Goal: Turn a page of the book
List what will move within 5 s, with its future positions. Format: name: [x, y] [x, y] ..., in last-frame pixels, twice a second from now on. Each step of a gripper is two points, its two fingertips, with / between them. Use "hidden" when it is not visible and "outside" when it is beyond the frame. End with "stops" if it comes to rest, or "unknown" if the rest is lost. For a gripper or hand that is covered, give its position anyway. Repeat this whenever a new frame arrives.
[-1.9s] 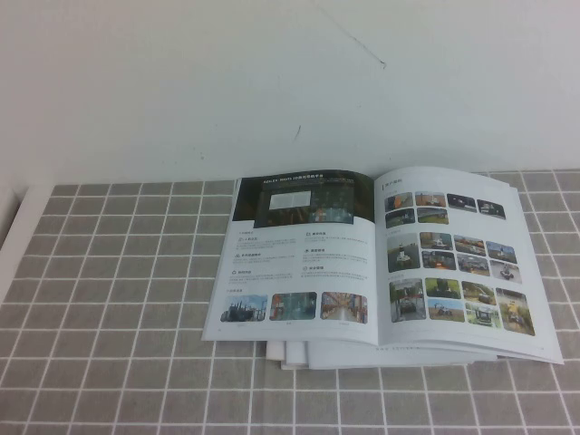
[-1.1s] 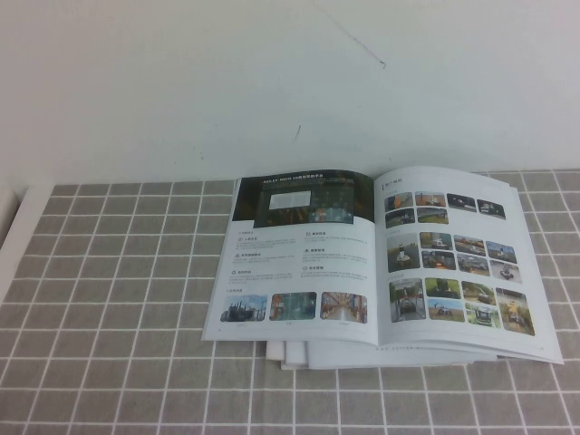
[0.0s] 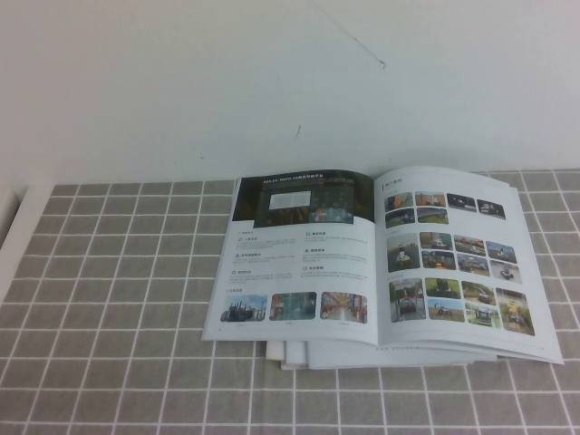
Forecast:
robot's left gripper: outside outside outside outside outside [101, 283]/[101, 283] [206, 252]/[206, 252] [227, 252]/[227, 252] [253, 268]/[253, 268] [306, 273]/[306, 273] [306, 294]/[306, 294]
robot's right gripper: outside outside outside outside outside outside outside [563, 268]/[563, 268] [548, 285]/[560, 286] [522, 291]/[548, 293] [515, 285]/[540, 287]

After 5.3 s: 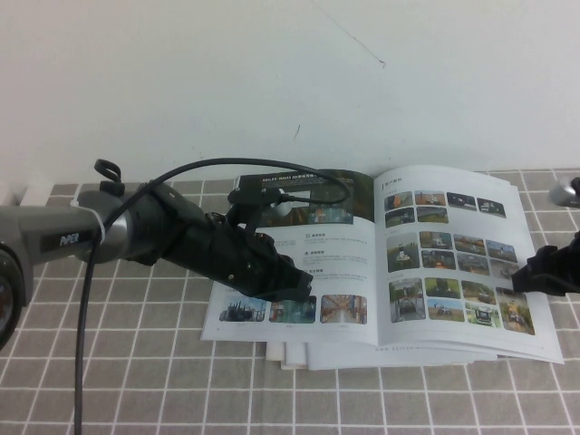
robot's right gripper: [516, 283]/[541, 285] [502, 282]/[525, 285] [490, 232]/[511, 235] [512, 287]/[536, 290] [512, 287]/[537, 290] [516, 283]/[540, 286] [513, 282]/[537, 284] [501, 278]/[523, 280] [480, 252]/[499, 256] [509, 248]/[538, 250] [506, 277]/[536, 279]

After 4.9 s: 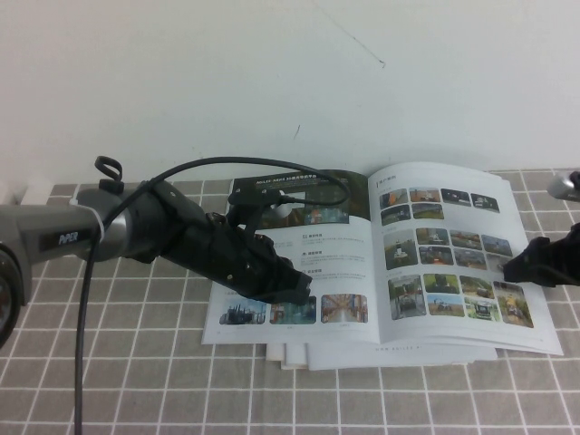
book page with photos and a blank back: [451, 256] [448, 250] [434, 231] [418, 209] [385, 196] [344, 207] [334, 215] [298, 240] [298, 253] stops
robot's left gripper: [304, 299]/[304, 299] [304, 299]/[304, 299] [303, 299]/[303, 299] [303, 300]/[303, 300] [303, 300]/[303, 300] [301, 309]/[301, 309] [253, 246]/[253, 246] [219, 141]/[219, 141] [249, 278]/[249, 278] [248, 244]/[248, 244] [228, 126]/[228, 126]
robot's right gripper: [507, 274]/[537, 277] [500, 274]/[528, 276] [484, 251]/[509, 255] [454, 185]/[466, 191] [375, 212]/[382, 209] [336, 189]/[341, 182] [345, 143]/[348, 134] [393, 166]/[398, 163] [419, 275]/[419, 275] [414, 256]/[414, 256] [431, 138]/[431, 138]

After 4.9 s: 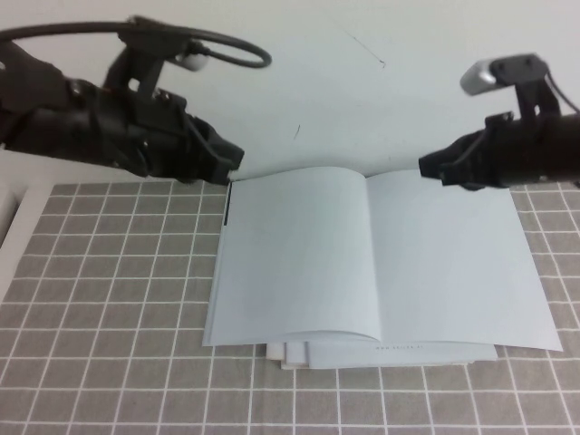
robot's left gripper: [237, 155]/[237, 155] [160, 64]/[160, 64] [28, 260]/[28, 260] [39, 347]/[39, 347] [25, 324]/[25, 324] [13, 314]/[13, 314] outside outside stops
robot's right gripper: [423, 166]/[424, 166] [576, 27]/[576, 27] outside outside outside outside outside outside outside outside outside

